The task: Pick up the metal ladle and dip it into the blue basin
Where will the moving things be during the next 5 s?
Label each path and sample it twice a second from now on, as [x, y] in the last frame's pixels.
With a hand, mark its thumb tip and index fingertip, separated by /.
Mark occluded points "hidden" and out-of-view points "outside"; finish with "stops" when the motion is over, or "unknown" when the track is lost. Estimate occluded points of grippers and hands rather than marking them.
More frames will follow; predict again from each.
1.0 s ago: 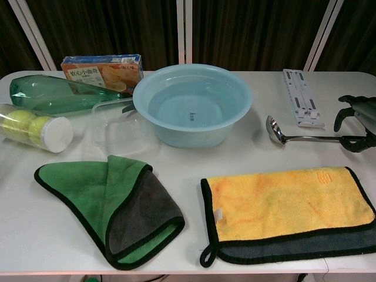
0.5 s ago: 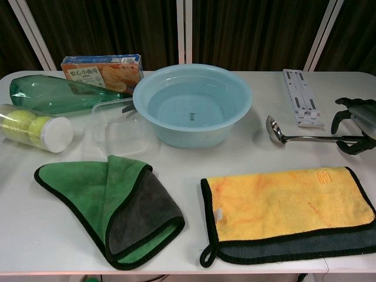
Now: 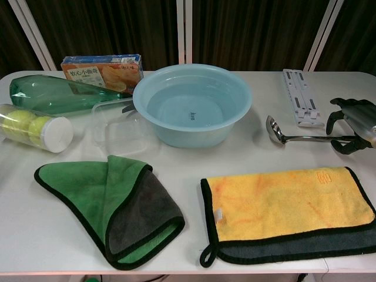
metal ladle: [309, 135] [309, 135] [309, 135] [309, 135] [309, 136] [309, 129] [307, 118] [313, 89] [322, 57] [322, 50] [314, 43]
right robot hand: [332, 142]/[328, 133] [330, 142]/[328, 136] [330, 142]/[328, 137] [329, 142]/[328, 137] [329, 142]/[328, 137] [340, 130]/[338, 125] [341, 118]/[339, 112] [354, 92]/[353, 86] [373, 65]/[372, 58] [373, 57]/[373, 50] [363, 49]/[363, 42]

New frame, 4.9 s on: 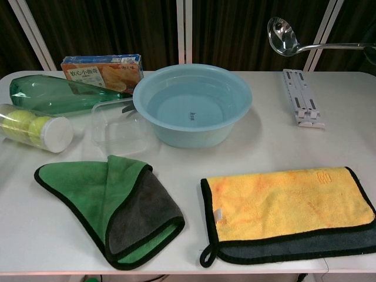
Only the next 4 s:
metal ladle: [316, 43] [307, 40] [275, 52] [227, 78] [211, 88] [200, 98] [197, 103] [202, 100] [207, 91]
right robot hand: [365, 50]/[365, 43] [355, 47]/[354, 41] [313, 52]/[311, 45] [261, 72]/[259, 66] [242, 80]/[240, 74] [230, 89]/[228, 83] [229, 95]/[227, 89] [232, 92]/[231, 86] [237, 83]/[236, 77]

